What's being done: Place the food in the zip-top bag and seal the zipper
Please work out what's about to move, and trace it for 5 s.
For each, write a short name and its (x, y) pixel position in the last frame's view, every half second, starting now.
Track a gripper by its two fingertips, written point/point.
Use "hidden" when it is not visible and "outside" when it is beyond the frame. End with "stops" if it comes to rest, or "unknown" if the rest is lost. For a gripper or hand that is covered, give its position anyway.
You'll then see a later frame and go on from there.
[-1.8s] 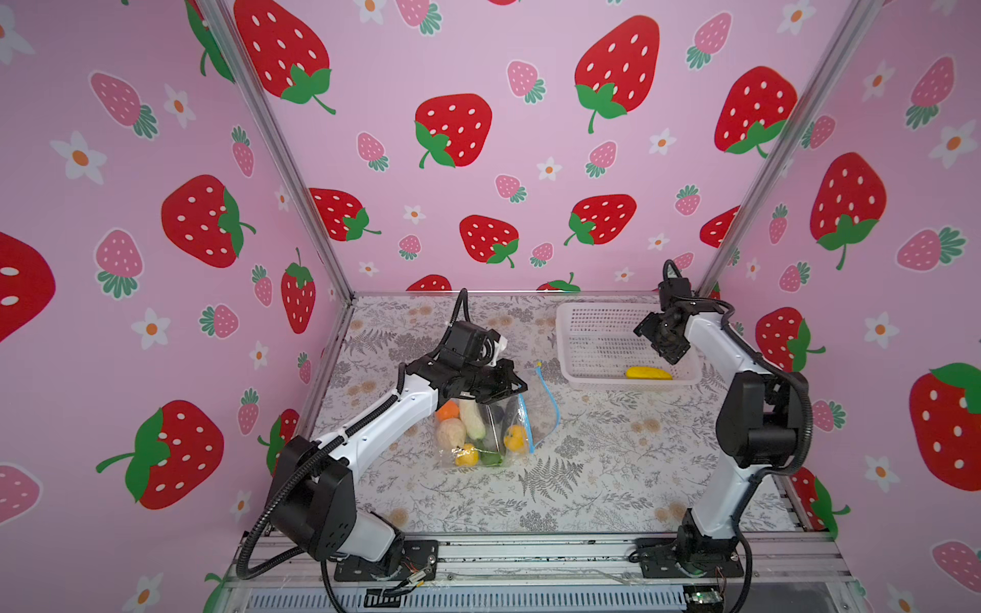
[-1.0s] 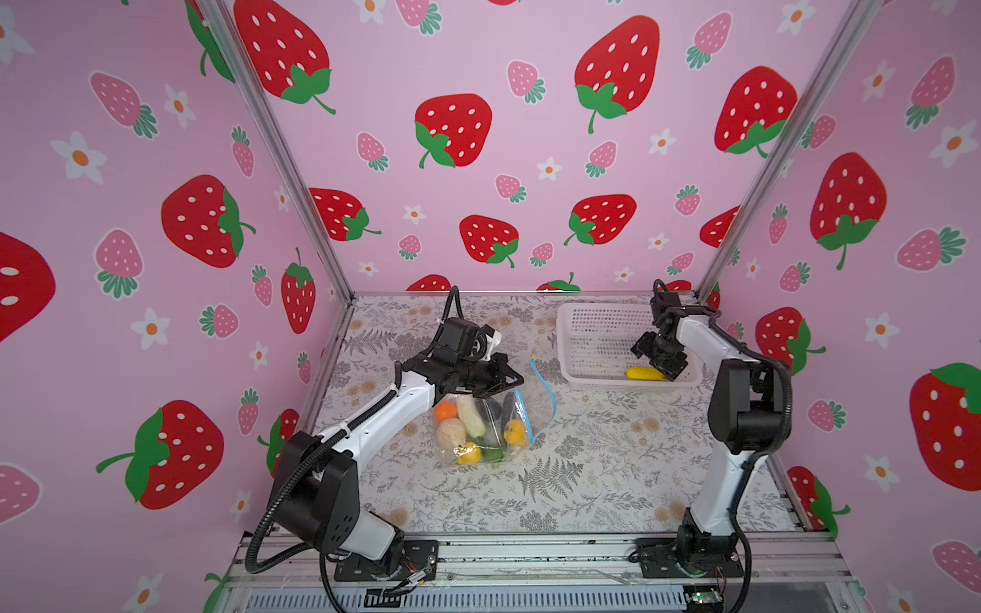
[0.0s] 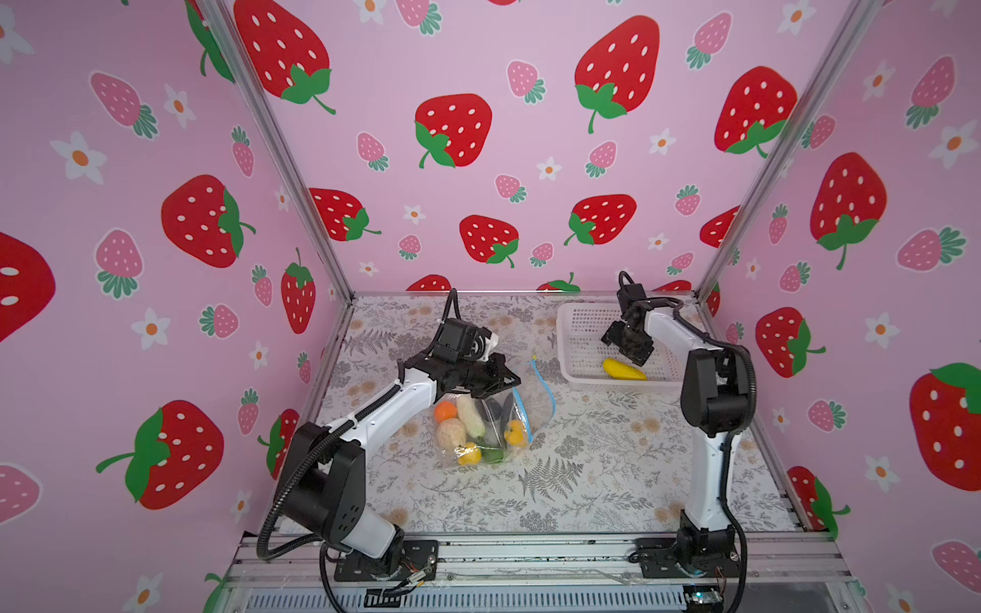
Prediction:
yellow toy corn cob: (624, 369) (624, 372) (624, 374) (619, 372) (609, 370) (596, 369) (596, 369) (597, 369) (598, 368) (599, 366) (605, 338)
robot's right gripper: (611, 343)/(632, 360) (617, 324)/(639, 342) (623, 345)/(646, 364) (618, 358)/(640, 378) (607, 356)/(628, 374) (607, 339)/(631, 353) (606, 338)/(626, 328) (586, 363)/(598, 347) (579, 373)/(589, 358) (581, 365)/(588, 356) (589, 333)/(596, 326)

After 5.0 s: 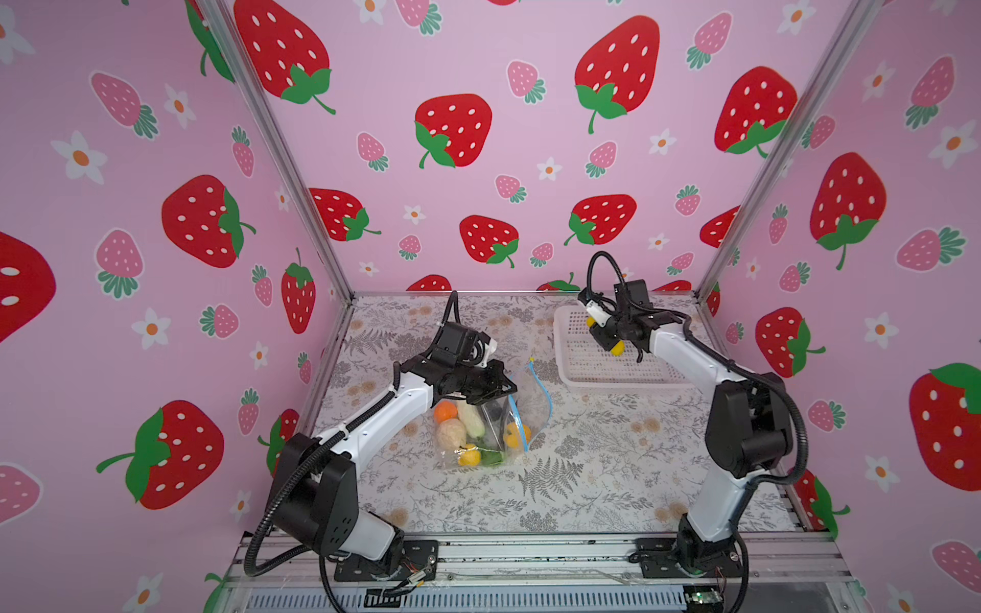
yellow toy corn cob: (605, 336) (581, 345) (547, 383) (539, 392) (530, 402) (512, 409) (510, 409) (496, 404) (482, 403) (478, 410) (484, 413)
clear zip-top bag of toy food with blue zipper: (489, 420) (489, 420) (490, 420) (490, 420) (489, 420) (489, 420) (489, 420) (487, 414) (487, 404) (490, 392) (493, 393)
robot's left gripper: (516, 389)/(517, 389) (517, 389)/(518, 389) (523, 384)/(523, 383) (522, 382)/(523, 382) (522, 380)/(522, 380) (519, 383)/(520, 383) (518, 382)/(519, 382) (516, 382)/(516, 382) (506, 363)/(506, 363) (489, 363)/(489, 363) (478, 371)/(478, 371)
robot's right gripper: (590, 329)/(598, 322) (572, 331)/(580, 329) (531, 371)/(537, 370) (528, 378)/(534, 377) (517, 380)/(528, 378) (543, 381)/(557, 380) (540, 405)/(544, 406) (528, 395)/(528, 395) (509, 362)/(509, 362) (494, 351)/(494, 351) (478, 355)/(478, 355)

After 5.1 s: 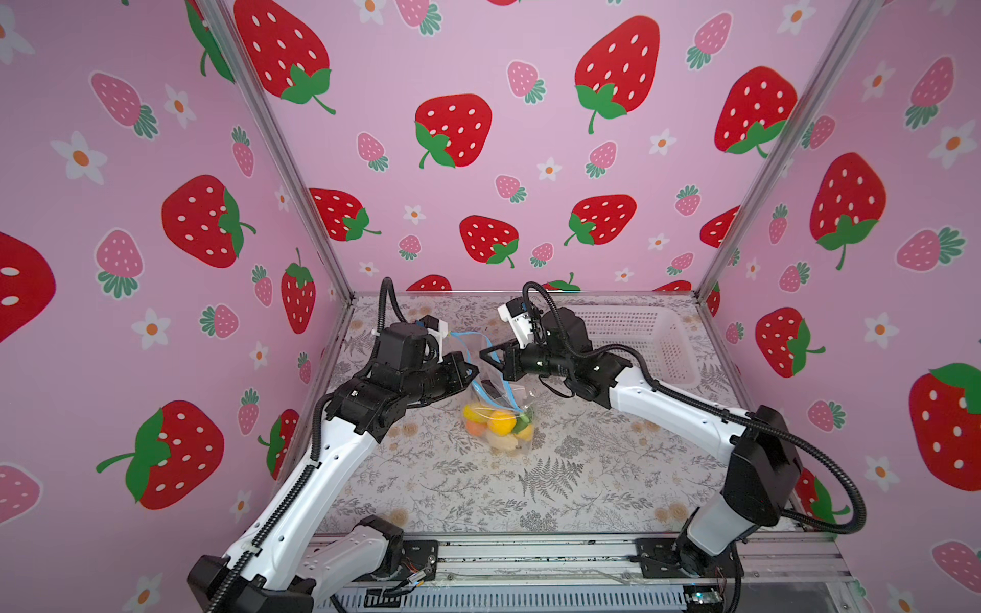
robot's left gripper: (478, 371)/(478, 370) (479, 371)/(479, 371) (481, 372)/(481, 372) (482, 372)/(482, 372) (481, 373)/(481, 372) (474, 369)/(474, 369) (465, 370)/(480, 366) (443, 361)/(462, 361) (432, 370)/(450, 371) (432, 388)/(457, 396) (442, 377)/(467, 393)
robot's right gripper: (478, 354)/(478, 354) (480, 348)/(490, 341) (537, 422)/(547, 394) (520, 414)/(524, 404) (518, 399)/(518, 399) (519, 377)/(519, 376) (522, 363)/(522, 363) (527, 360)/(527, 360) (527, 364)/(527, 363) (535, 372)/(535, 372) (549, 381)/(549, 381)

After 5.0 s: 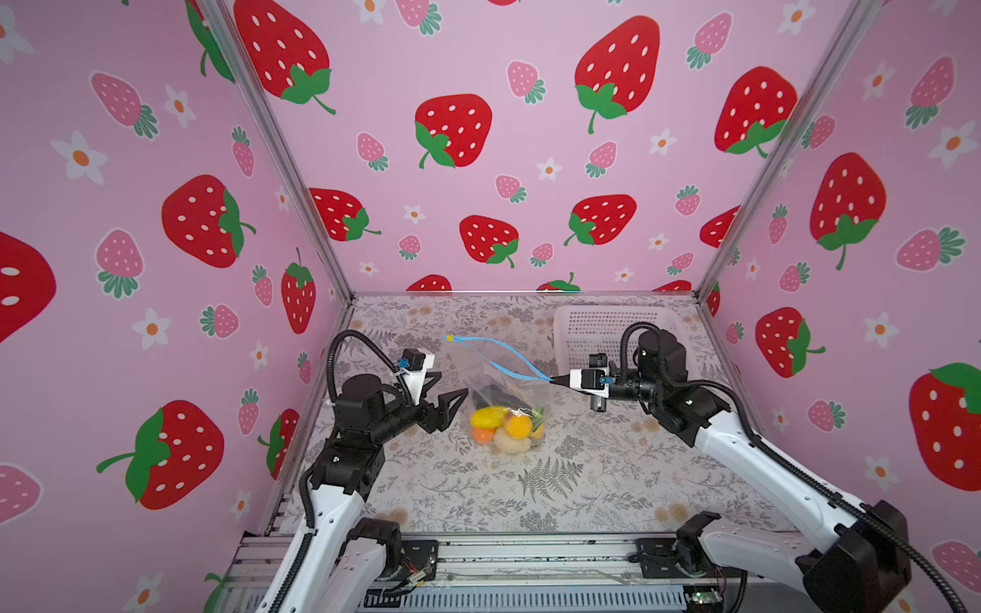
yellow toy corn cob: (491, 417) (491, 418) (491, 417) (491, 415) (491, 415) (490, 419) (488, 427) (491, 434) (494, 436) stops
clear zip-top bag of toy food with blue zipper: (501, 397) (501, 398) (501, 395) (501, 395) (502, 393) (502, 396) (500, 405) (504, 415) stops
robot's left gripper: (441, 375)/(466, 391) (436, 357)/(455, 371) (440, 350)/(456, 363) (442, 337)/(458, 350) (455, 341)/(459, 344) (461, 347)/(461, 347) (477, 370)/(477, 371) (479, 381)/(479, 381) stops
robot's right gripper: (549, 381)/(549, 381) (550, 383)/(550, 382) (548, 381)/(548, 381) (546, 379)/(546, 379) (545, 377)/(545, 376) (547, 372)/(547, 372) (537, 399)/(538, 365) (490, 393)/(489, 355) (480, 375)/(479, 366) (479, 379)/(477, 363) (483, 377)/(482, 374)

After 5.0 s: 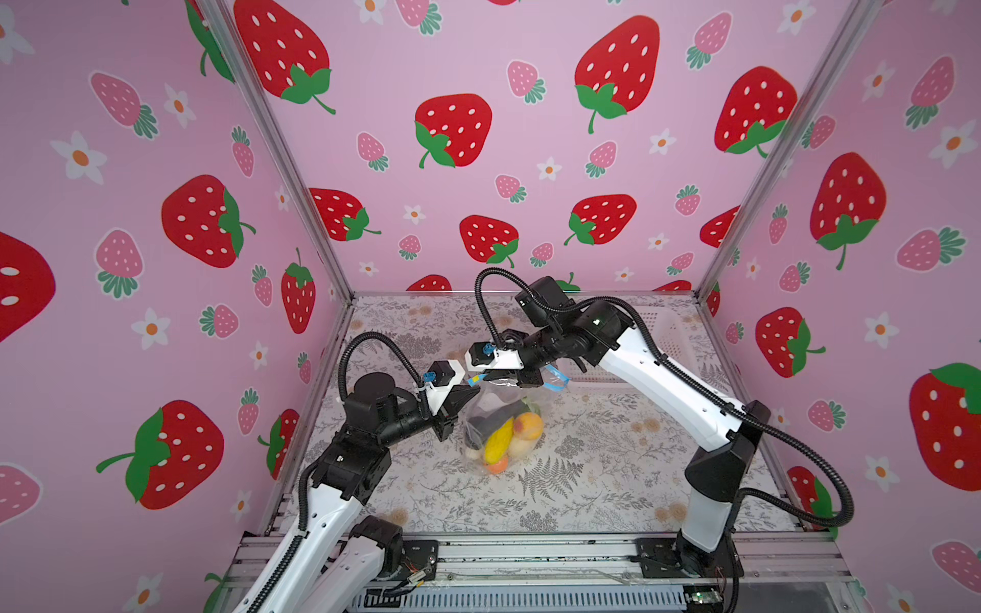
robot's left gripper: (479, 388)/(479, 389) (487, 383)/(487, 383) (492, 383)/(492, 383) (490, 381)/(490, 382) (489, 381)/(490, 381) (488, 379)/(488, 379) (487, 377)/(488, 378) (486, 376)/(486, 376) (483, 375)/(483, 375) (480, 372)/(480, 372) (471, 367)/(472, 367)
robot's right gripper: (483, 377)/(482, 374) (489, 375)/(489, 371) (493, 380)/(490, 355) (500, 379)/(498, 368) (500, 380)/(499, 376) (499, 371)/(499, 371) (493, 378)/(490, 360) (486, 372)/(485, 367) (486, 371)/(486, 368) (488, 366)/(488, 363) (494, 359)/(494, 356)

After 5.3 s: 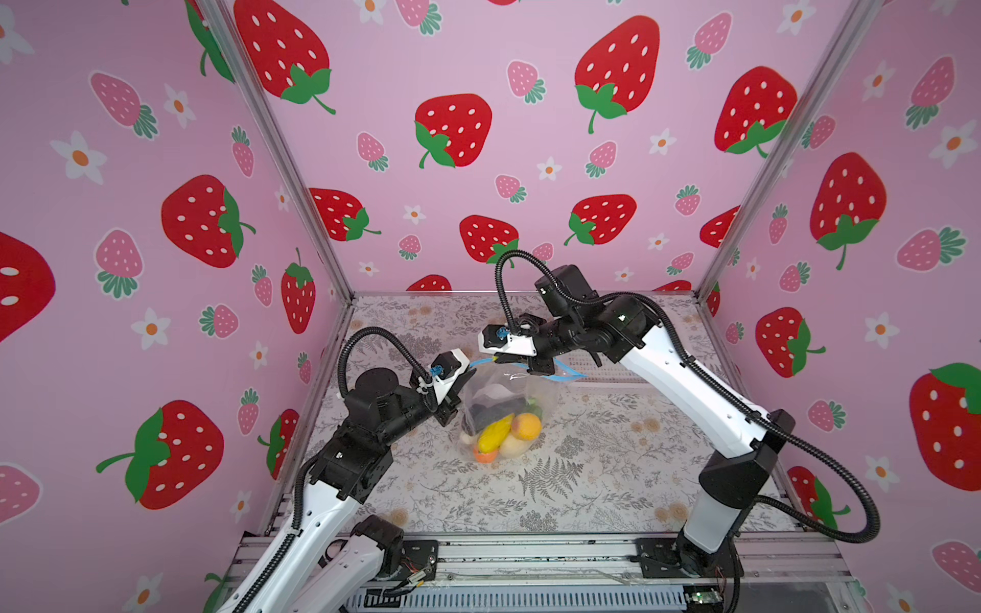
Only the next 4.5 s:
yellow toy corn cob: (495, 434) (496, 430) (497, 429) (492, 422) (480, 415) (465, 413) (461, 412) (451, 432) (474, 455) (500, 434)
clear zip-top bag of toy food with blue zipper: (507, 406) (511, 402) (511, 401) (505, 396) (491, 390) (474, 387) (469, 386) (461, 407) (477, 429) (500, 412)
robot's left gripper: (471, 367)/(474, 370) (479, 352)/(492, 370) (484, 358)/(485, 359) (468, 351)/(469, 352) (442, 342)/(442, 342) (420, 340)/(421, 340) (413, 341)/(414, 341) (405, 355)/(406, 355) (408, 379)/(409, 380) (448, 352)/(449, 352)
robot's right gripper: (495, 358)/(495, 355) (497, 354)/(497, 351) (497, 354)/(496, 352) (495, 351)/(495, 348) (500, 344)/(501, 341) (512, 343)/(512, 341) (526, 343)/(526, 340) (523, 360)/(524, 357) (528, 381)/(529, 378) (534, 343)/(535, 341)

